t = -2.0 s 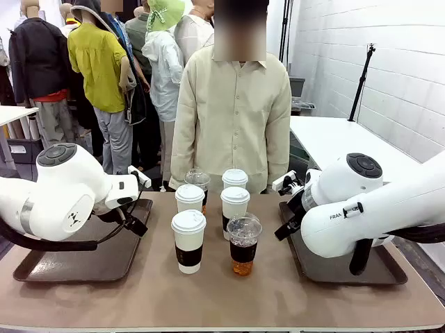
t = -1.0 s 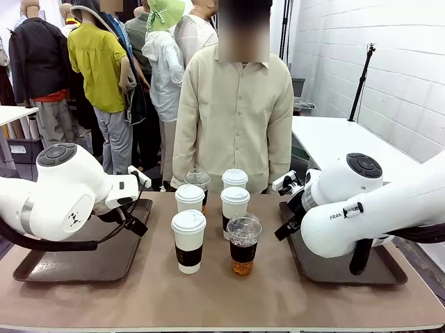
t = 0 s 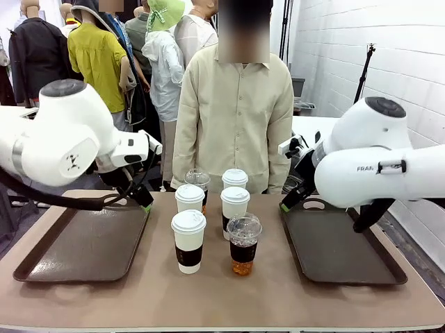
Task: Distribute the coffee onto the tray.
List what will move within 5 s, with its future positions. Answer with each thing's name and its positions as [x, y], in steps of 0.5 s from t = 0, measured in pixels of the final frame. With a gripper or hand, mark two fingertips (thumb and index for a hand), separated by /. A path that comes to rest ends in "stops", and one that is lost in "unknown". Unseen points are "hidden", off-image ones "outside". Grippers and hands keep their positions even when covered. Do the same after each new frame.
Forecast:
white lidded coffee cup: [234, 193] [234, 193] [234, 193] [234, 193] [234, 193] [234, 193] [234, 193] [233, 187] [229, 173] [226, 160] [190, 158]
hand on the left: [184, 200]/[179, 208] [183, 200]/[179, 208] [182, 200]/[178, 208] [182, 200]/[178, 208] [182, 200]/[178, 208] [182, 200]/[178, 207] [182, 199]/[177, 207] [187, 191]/[184, 199] [200, 171]/[200, 180] [213, 151]/[217, 161] [189, 149]/[187, 157]
hand on the right: [268, 200]/[273, 208] [268, 200]/[272, 208] [267, 200]/[271, 208] [267, 199]/[271, 207] [267, 194]/[269, 201] [258, 193]/[259, 202] [249, 193]/[248, 203] [242, 187]/[239, 198] [237, 172]/[232, 185] [233, 157]/[225, 172] [244, 165]/[238, 179]
robot's left gripper: [152, 211]/[131, 195] [150, 205]/[129, 188] [142, 199]/[128, 182] [149, 193]/[135, 178] stops
robot's right gripper: [306, 194]/[285, 207] [307, 186]/[289, 201] [308, 180]/[293, 195] [312, 177]/[298, 190] [310, 173]/[295, 186] [310, 172]/[295, 186] [310, 172]/[295, 186] [310, 172]/[295, 186] [310, 172]/[295, 186] [309, 183]/[296, 197] [312, 202]/[308, 221]

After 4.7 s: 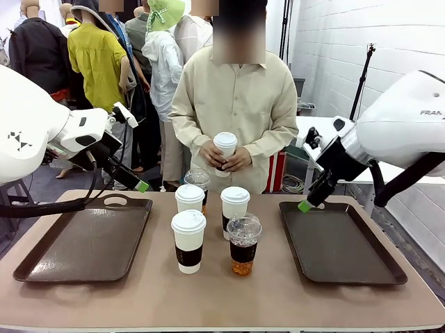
white lidded coffee cup: [225, 154] [167, 161] [110, 169] [63, 204] [50, 225] [44, 232] stops
hand on the left: [218, 144]/[223, 154] [170, 153]/[163, 160] [121, 162]/[102, 165] [78, 198]/[56, 195] [66, 223]/[43, 216] [62, 229]/[42, 219] [113, 208]/[100, 207] [185, 190]/[180, 198] [191, 192]/[186, 201] stops
hand on the right: [231, 151]/[222, 167] [252, 174]/[249, 187] [273, 198]/[277, 206] [264, 192]/[268, 199] [266, 184]/[269, 192] [268, 182]/[271, 190] [267, 190]/[271, 198] [270, 200]/[274, 208] [275, 201]/[279, 209] stops
robot's right gripper: [311, 191]/[300, 207] [311, 208]/[311, 228] [304, 220]/[307, 240] [303, 221]/[305, 241] [301, 222]/[304, 242] [289, 225]/[292, 245] [279, 229]/[280, 249] [267, 233]/[269, 251] [266, 233]/[269, 252] [261, 236]/[265, 254] [254, 236]/[258, 254]

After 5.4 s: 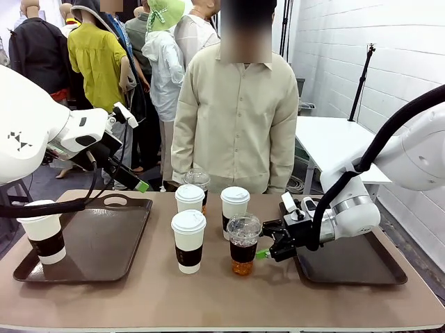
white lidded coffee cup: [188, 241] [188, 241] [188, 241] [188, 240] [178, 225] [140, 182] [97, 184] [68, 201] [60, 211] stops
clear iced coffee cup: [243, 244] [243, 244] [243, 244] [243, 245] [242, 245] [241, 245] [242, 243] [265, 231] [299, 228] [319, 234] [331, 240]
hand on the left: [183, 190]/[179, 198] [177, 160]/[170, 166] [194, 179]/[177, 195] [201, 209]/[180, 228] [190, 196]/[167, 215] [154, 160]/[128, 163] [111, 167]/[81, 168] [85, 185]/[47, 185] [80, 195]/[36, 189] [114, 194]/[82, 191] [172, 192]/[163, 198]
robot's right gripper: [251, 237]/[255, 255] [246, 239]/[252, 256] [239, 241]/[245, 258] [235, 241]/[243, 258] [233, 242]/[241, 259] [232, 242]/[238, 256] [231, 243]/[237, 255] [251, 228]/[257, 240] [289, 226]/[297, 238] [314, 231]/[320, 244] [322, 238]/[327, 251]

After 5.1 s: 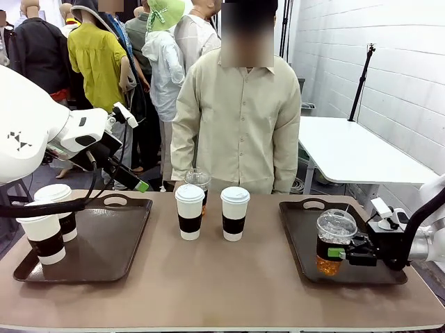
white lidded coffee cup: [234, 214] [234, 214] [234, 214] [234, 214] [234, 214] [234, 214] [234, 214] [239, 185] [234, 163] [231, 161] [198, 161]
hand on the left: [184, 191]/[179, 199] [185, 192]/[180, 200] [185, 193]/[181, 202] [185, 194]/[180, 203] [181, 196]/[176, 204] [177, 196]/[172, 204] [179, 192]/[174, 199] [197, 168]/[193, 174] [224, 143]/[222, 152] [227, 140]/[228, 148] [200, 140]/[192, 145]
hand on the right: [273, 201]/[277, 209] [277, 201]/[280, 209] [274, 201]/[278, 209] [270, 201]/[273, 209] [262, 200]/[265, 207] [247, 188]/[252, 200] [238, 197]/[242, 210] [242, 176]/[243, 187] [240, 153]/[236, 166] [237, 150]/[231, 163] [241, 155]/[239, 167]
robot's right gripper: [322, 240]/[327, 252] [322, 240]/[327, 253] [321, 239]/[325, 251] [324, 236]/[329, 252] [328, 236]/[332, 251] [343, 242]/[347, 257] [351, 244]/[353, 259] [350, 245]/[353, 259] [350, 245]/[353, 259] [350, 244]/[353, 258] [359, 227]/[362, 241]

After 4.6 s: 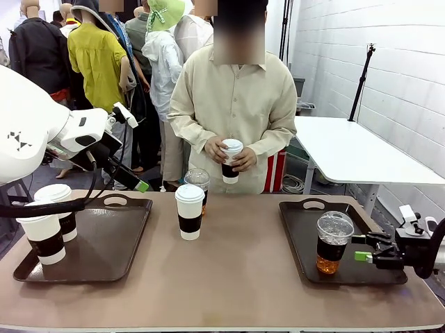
white lidded coffee cup: [231, 161] [190, 161] [150, 160] [107, 177] [80, 191] stops
hand on the left: [227, 140]/[228, 148] [193, 140]/[183, 145] [159, 141]/[137, 141] [119, 158]/[89, 156] [92, 177]/[59, 170] [130, 176]/[110, 172] [170, 179]/[161, 181] [183, 187]/[177, 193] [184, 191]/[179, 198] [180, 195]/[175, 203] [176, 197]/[171, 205]
hand on the right: [237, 150]/[231, 163] [242, 157]/[241, 167] [247, 164]/[252, 172] [259, 179]/[264, 185] [269, 191]/[273, 197] [273, 195]/[277, 202] [278, 199]/[281, 206] [278, 200]/[281, 207] [274, 199]/[277, 206] [266, 194]/[270, 202] [259, 168]/[264, 179]
robot's right gripper: [351, 242]/[354, 256] [360, 224]/[363, 238] [355, 210]/[360, 222] [343, 205]/[349, 218] [332, 198]/[338, 211] [322, 195]/[325, 207] [324, 196]/[327, 207] [318, 195]/[321, 206] [297, 193]/[300, 204] [283, 195]/[286, 205] [267, 195]/[269, 205]

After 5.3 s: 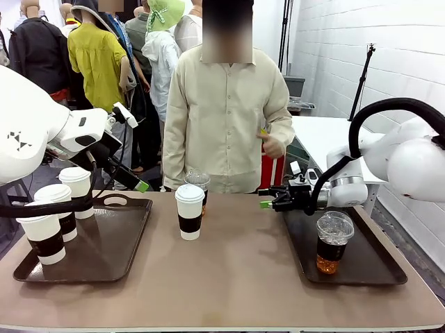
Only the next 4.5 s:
white lidded coffee cup: [190, 212] [190, 212] [190, 212] [185, 186] [181, 161] [176, 135] [159, 157] [122, 181] [115, 191] [115, 191]
hand on the left: [175, 197]/[170, 205] [175, 194]/[170, 202] [175, 190]/[170, 198] [174, 164]/[169, 175] [172, 137]/[168, 152] [171, 111]/[166, 130] [161, 135]/[144, 153] [134, 172]/[112, 166] [127, 179]/[105, 174] [148, 185]/[130, 178]
hand on the right: [257, 135]/[263, 152] [222, 159]/[220, 173] [188, 182]/[177, 194] [184, 157]/[172, 168] [181, 133]/[167, 142] [178, 109]/[162, 115] [204, 118]/[200, 119] [263, 187]/[266, 196] [272, 191]/[275, 199] [277, 194]/[280, 203]
robot's right gripper: [259, 194]/[261, 205] [244, 195]/[247, 205] [233, 196]/[235, 205] [235, 194]/[238, 203] [252, 189]/[254, 198] [252, 189]/[254, 198] [252, 189]/[254, 198] [252, 189]/[254, 198] [252, 189]/[254, 198] [247, 189]/[249, 198]

